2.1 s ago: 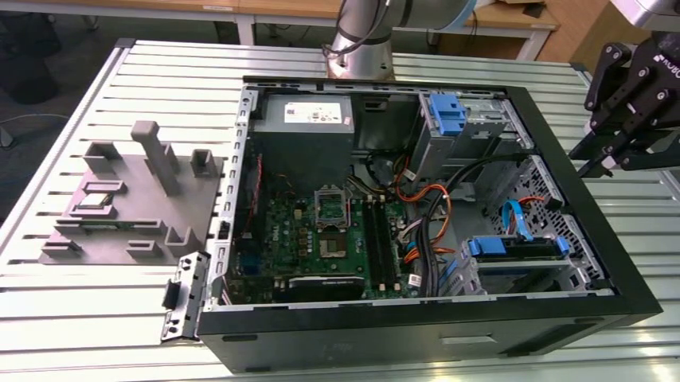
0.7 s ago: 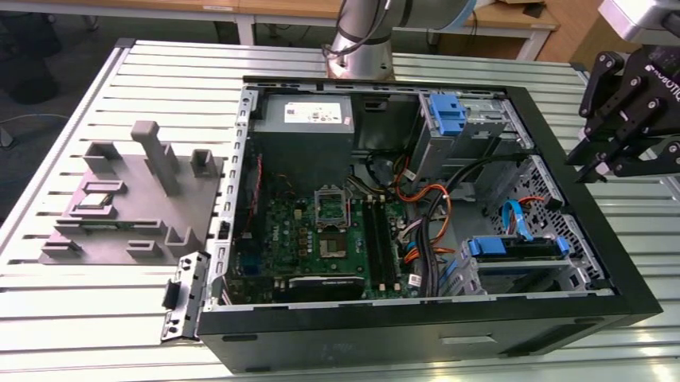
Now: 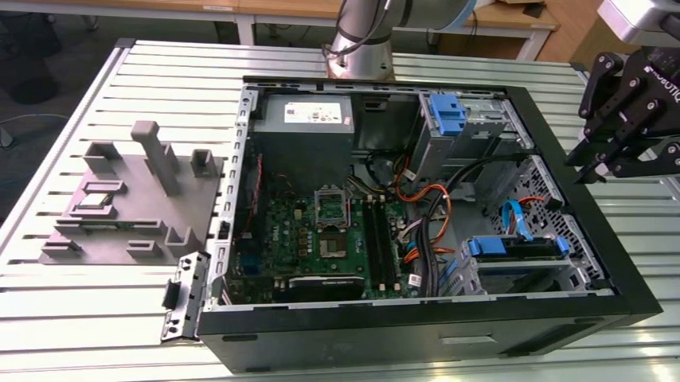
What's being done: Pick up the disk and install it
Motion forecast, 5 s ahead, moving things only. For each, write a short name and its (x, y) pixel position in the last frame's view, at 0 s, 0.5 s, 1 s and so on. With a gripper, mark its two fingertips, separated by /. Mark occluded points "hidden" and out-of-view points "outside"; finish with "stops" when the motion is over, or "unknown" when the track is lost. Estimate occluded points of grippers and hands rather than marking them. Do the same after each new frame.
gripper: (572, 163)/(580, 179) (570, 166)/(578, 182) (569, 167)/(577, 183) (568, 168)/(576, 184) (567, 169)/(575, 185) (567, 169)/(575, 185) (567, 169)/(575, 185) (565, 172)/(572, 188) (562, 174)/(569, 189) stops

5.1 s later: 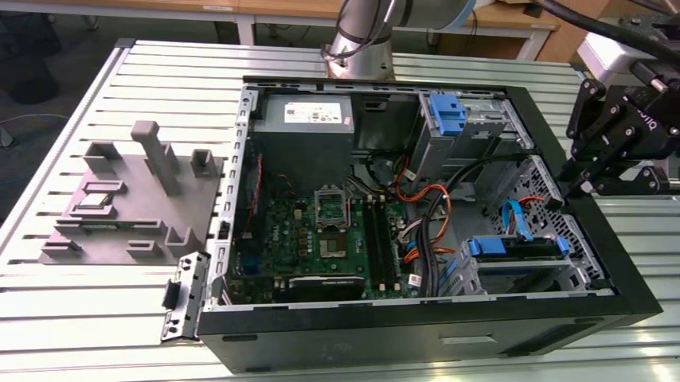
gripper: (561, 180)/(568, 195) (557, 183)/(564, 198) (554, 183)/(560, 198) (552, 187)/(558, 201) (550, 188)/(557, 202) (548, 189)/(554, 203) (546, 191)/(552, 206) stops

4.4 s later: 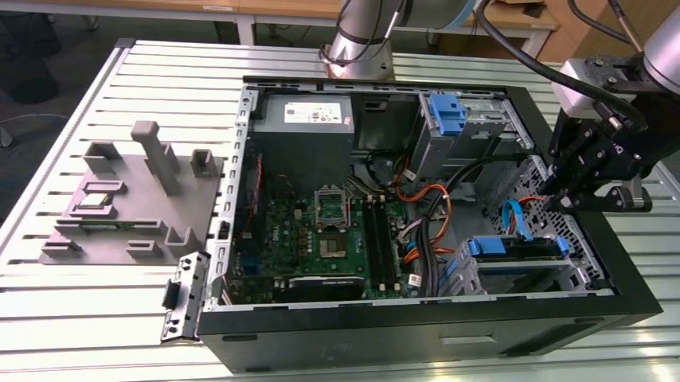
black SATA power connector: (552, 204) (552, 203) (551, 203) (550, 202) (549, 203) (548, 207) (548, 212) (548, 216) (549, 222) (550, 225) (550, 228)
gripper: (544, 193)/(550, 208) (545, 196)/(549, 205) (546, 198)/(548, 203) (546, 199)/(548, 204) (545, 202)/(547, 207) (547, 208)/(549, 213) (546, 213)/(548, 218) (545, 218)/(547, 223) (547, 224)/(550, 230) stops

